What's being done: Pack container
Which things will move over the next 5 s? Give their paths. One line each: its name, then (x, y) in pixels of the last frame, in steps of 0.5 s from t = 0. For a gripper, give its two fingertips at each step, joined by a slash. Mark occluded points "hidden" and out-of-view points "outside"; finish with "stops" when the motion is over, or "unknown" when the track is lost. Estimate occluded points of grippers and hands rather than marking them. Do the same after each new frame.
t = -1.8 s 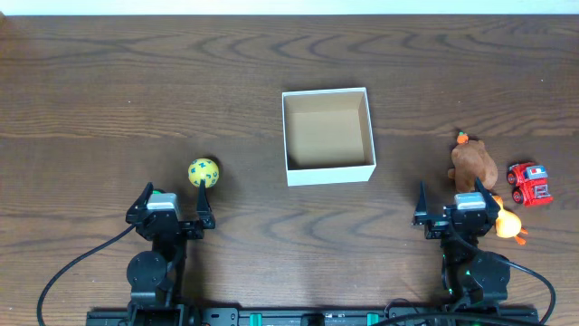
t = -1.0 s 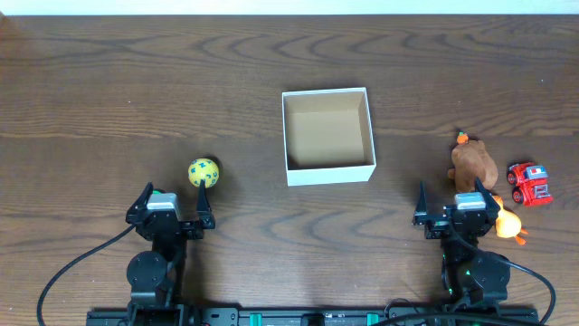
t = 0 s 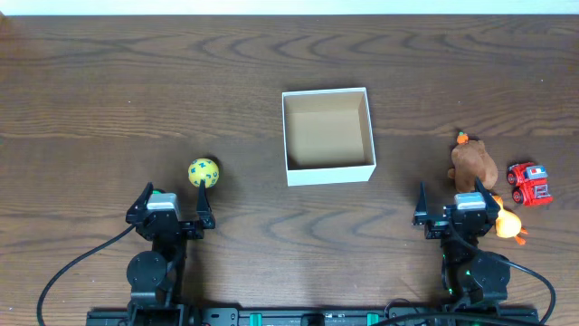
red toy fire truck: (529, 184) (529, 184) (529, 184) (529, 184) (529, 184) (529, 184) (529, 184) (529, 184) (528, 184) (527, 184) (525, 159)
robot's left gripper: (152, 185)/(200, 183) (152, 185)/(200, 183) (149, 183)/(196, 177) (130, 128)/(181, 116) (137, 128)/(186, 117) stops
robot's right gripper: (422, 183)/(473, 180) (422, 180)/(474, 177) (427, 173)/(479, 172) (476, 141)/(533, 153) (525, 147)/outside (515, 167)/(558, 169) (513, 169)/(547, 171) (522, 172)/(550, 175) (529, 172)/(548, 175) (531, 171)/(547, 173) (530, 166)/(545, 170)

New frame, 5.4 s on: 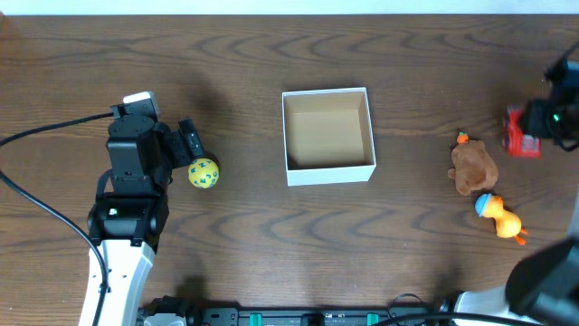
red toy fire truck: (522, 132) (415, 100) (350, 126) (342, 141) stops
brown capybara plush: (473, 166) (473, 166) (473, 166) (473, 166) (473, 166) (472, 166) (472, 166) (434, 84) (341, 95) (313, 115) (308, 124)
robot's right gripper: (521, 116)/(539, 118) (384, 84)/(402, 82) (341, 118)/(356, 117) (331, 129)/(353, 129) (363, 75)/(409, 73) (464, 140)/(513, 145) (475, 168)/(476, 168) (453, 94)/(454, 94) (335, 103)/(336, 103) (312, 126)/(324, 125) (314, 106)/(356, 103)

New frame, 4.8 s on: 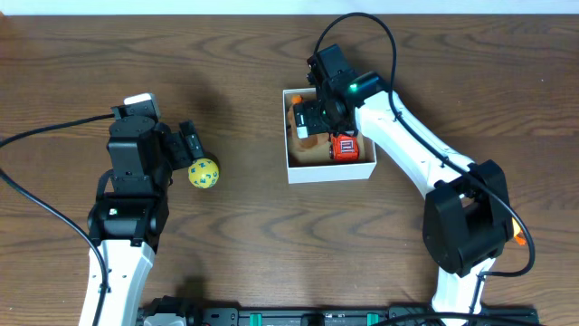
yellow toy duck with blue hat: (501, 217) (501, 217) (501, 217) (497, 217) (475, 168) (443, 101) hidden (348, 155) stops
robot's left gripper: (138, 134)/(187, 123) (138, 134)/(187, 123) (138, 134)/(187, 123) (138, 135)/(187, 124) (138, 135)/(187, 124) (138, 135)/(187, 124) (138, 135)/(187, 124) (138, 135)/(187, 124) (138, 135)/(187, 124) (155, 149)/(200, 139) (185, 189)/(224, 177)
robot's right gripper: (299, 125)/(335, 121) (462, 80)/(512, 101) (484, 172)/(524, 202) (479, 203)/(487, 209) (485, 158)/(485, 158) (364, 113)/(364, 113) (328, 142)/(328, 142) (311, 146)/(340, 140) (423, 76)/(468, 87) (451, 141)/(492, 160) (449, 142)/(490, 162)

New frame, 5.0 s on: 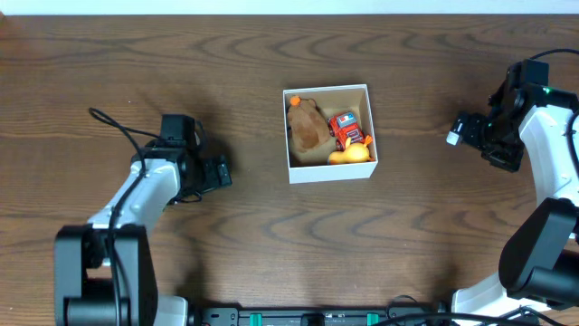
brown capybara plush: (308, 124) (308, 124) (308, 124) (308, 124) (309, 125) (309, 126) (308, 126) (310, 131) (313, 139) stops
yellow ball with blue markings: hidden hidden (205, 171) hidden (334, 91) hidden (329, 105) (329, 107) (328, 111) stops
robot's left gripper: (186, 190)/(224, 178) (187, 177)/(224, 165) (200, 172)/(212, 168) (240, 68)/(256, 68) (328, 84)/(344, 89) (309, 76)/(349, 88) (298, 77)/(333, 87) (324, 87)/(325, 87) (323, 97)/(324, 97) (322, 96)/(322, 96) (213, 77)/(261, 78)

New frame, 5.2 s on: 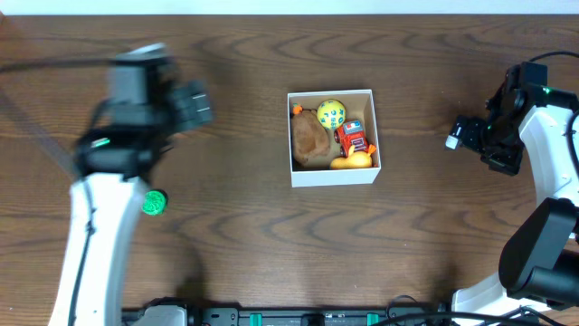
small round green toy: (154, 202) (154, 202) (154, 202) (154, 202) (154, 202) (153, 200) hidden hidden (308, 164) stops
robot's left gripper: (139, 113)/(189, 99) (91, 183)/(129, 151) (133, 217)/(166, 189) (138, 222)/(171, 194) (144, 218)/(166, 199) (148, 216)/(163, 203) (165, 155)/(184, 145) (291, 126)/(312, 130) (296, 142)/(335, 152) (210, 99)/(256, 94) (145, 112)/(190, 96)
robot's right gripper: (448, 147)/(489, 166) (447, 147)/(488, 166) (447, 147)/(488, 166) (447, 147)/(488, 166) (447, 147)/(488, 166) (447, 147)/(488, 166) (447, 147)/(488, 166) (447, 146)/(488, 166) (447, 146)/(488, 166) (438, 102)/(481, 115) (412, 64)/(459, 68)

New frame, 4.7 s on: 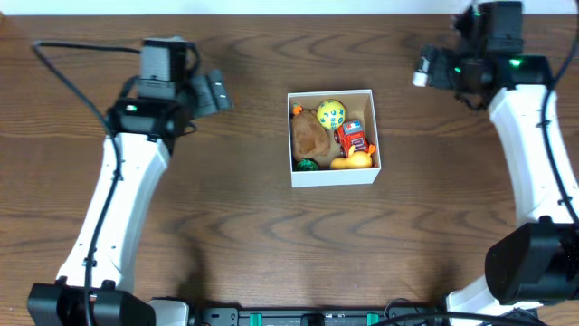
robot's left gripper: (169, 99)/(214, 86) (138, 116)/(188, 102) (126, 206)/(182, 198) (129, 223)/(183, 214) stops
robot's right gripper: (414, 62)/(459, 68) (427, 62)/(478, 67) (448, 153)/(500, 165) (448, 174)/(499, 187) (448, 174)/(500, 188) (443, 151)/(494, 161) (431, 170)/(480, 175) (428, 180)/(479, 182) stops

